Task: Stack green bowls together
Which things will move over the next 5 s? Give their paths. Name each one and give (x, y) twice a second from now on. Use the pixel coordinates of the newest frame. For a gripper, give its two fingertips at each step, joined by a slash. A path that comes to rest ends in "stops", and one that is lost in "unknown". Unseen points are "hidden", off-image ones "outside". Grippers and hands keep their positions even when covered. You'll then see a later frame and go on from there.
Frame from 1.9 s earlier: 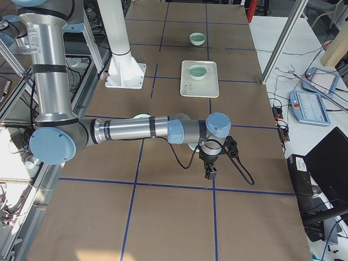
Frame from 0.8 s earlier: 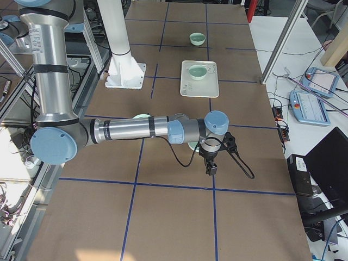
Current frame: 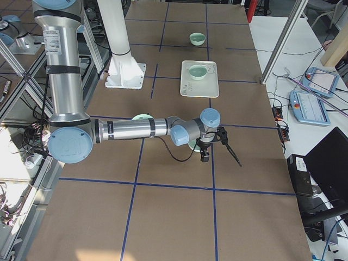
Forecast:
green bowl: (198, 143) (199, 143) (199, 142) (199, 133) (199, 98) (199, 82) (199, 75) (198, 69) stops
robot's left gripper: outside outside outside outside outside outside outside outside outside outside (201, 7)/(198, 10)
robot's right gripper: (198, 145)/(202, 159) (198, 146)/(200, 160) (198, 147)/(199, 159) (199, 148)/(199, 148) (198, 109)/(198, 110) (194, 77)/(194, 78) (193, 71)/(193, 72) (194, 73)/(193, 74) (194, 75)/(194, 76) (196, 72)/(193, 77) (201, 66)/(196, 76)

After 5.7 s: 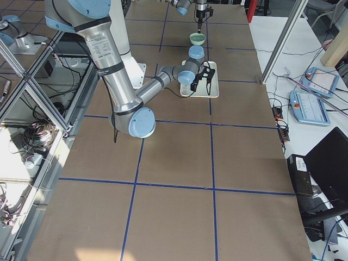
green bowl: (197, 39) (200, 40) (202, 41) (205, 43) (202, 53) (200, 63) (199, 64) (198, 65) stops
robot's left gripper: (199, 30)/(198, 33) (197, 35)/(196, 38) (197, 37)/(197, 37) (203, 41)/(203, 41) (200, 55)/(200, 55) (197, 60)/(197, 60) (196, 61)/(196, 61) (196, 62)/(196, 62) (195, 62)/(195, 63) (196, 60)/(197, 63) (202, 40)/(202, 44)
robot's right gripper: (200, 80)/(195, 91) (200, 80)/(194, 91) (201, 83)/(196, 94) (201, 100)/(197, 113) (200, 111)/(197, 124) (199, 111)/(197, 124) (199, 111)/(197, 124) (199, 111)/(197, 124) (199, 111)/(197, 124) (199, 111)/(197, 124) (203, 116)/(201, 130)

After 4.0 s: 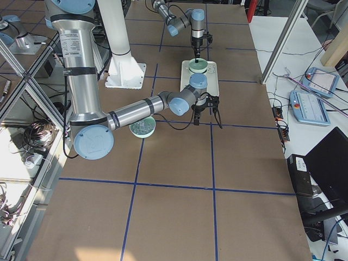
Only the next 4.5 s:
robot's left gripper: (195, 62)/(195, 63) (196, 61)/(196, 64) (202, 42)/(202, 46) (207, 16)/(204, 21) outside/(204, 1) outside/(198, 1) outside/(197, 2) outside/(195, 2) stops
robot's right gripper: (199, 111)/(197, 124) (199, 111)/(197, 124) (202, 115)/(201, 129) (209, 140)/(211, 156) (211, 155)/(215, 173) (210, 157)/(214, 175) (210, 157)/(214, 175) (210, 155)/(214, 173) stops

